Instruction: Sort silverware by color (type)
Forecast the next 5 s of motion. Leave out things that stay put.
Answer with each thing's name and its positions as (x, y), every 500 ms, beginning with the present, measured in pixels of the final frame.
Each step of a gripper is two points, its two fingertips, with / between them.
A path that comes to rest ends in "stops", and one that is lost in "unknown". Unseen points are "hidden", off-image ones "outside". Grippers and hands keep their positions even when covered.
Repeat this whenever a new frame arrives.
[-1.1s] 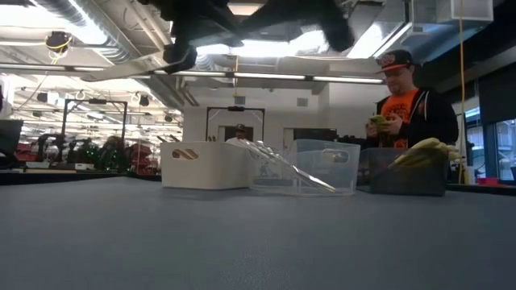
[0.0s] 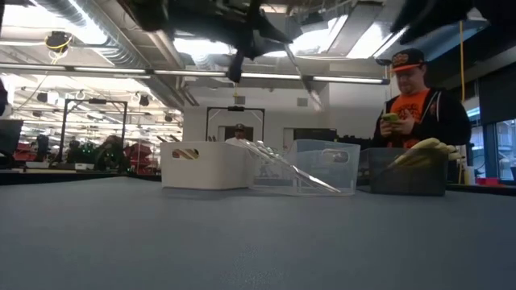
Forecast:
silver table knife: (303, 77) (305, 118) (299, 143) (295, 151) (294, 154) (295, 161) (300, 167) stops
robot's left gripper: (288, 45)/(289, 42) (290, 81)/(291, 79) (288, 106)/(290, 104) (285, 114)/(288, 111) (283, 116)/(290, 110) (283, 126)/(289, 119) (278, 106)/(283, 99) (228, 26)/(229, 23) outside (138, 29)/(138, 29) (140, 49)/(140, 48)
robot's right gripper: (397, 41)/(390, 31) (415, 71)/(410, 67) (405, 70)/(400, 73) (396, 88)/(391, 92) (389, 90)/(384, 94) (381, 60)/(376, 68) (381, 58)/(376, 66) (389, 11)/(386, 17) outside (427, 13)/(427, 14) (428, 24)/(428, 25)

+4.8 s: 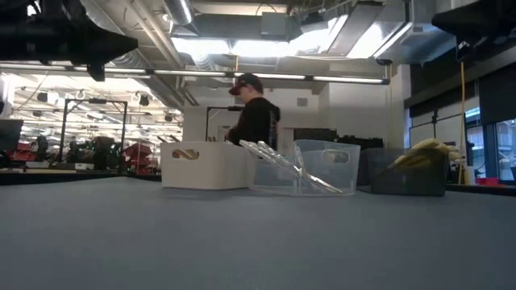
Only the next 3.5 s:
robot's left gripper: (137, 43)/(137, 43) (139, 50)/(139, 50) (138, 76)/(138, 76) stops
robot's right gripper: (434, 21)/(433, 22) (422, 31)/(421, 32) (417, 41)/(417, 42) (403, 79)/(403, 79) (398, 85)/(398, 85) stops

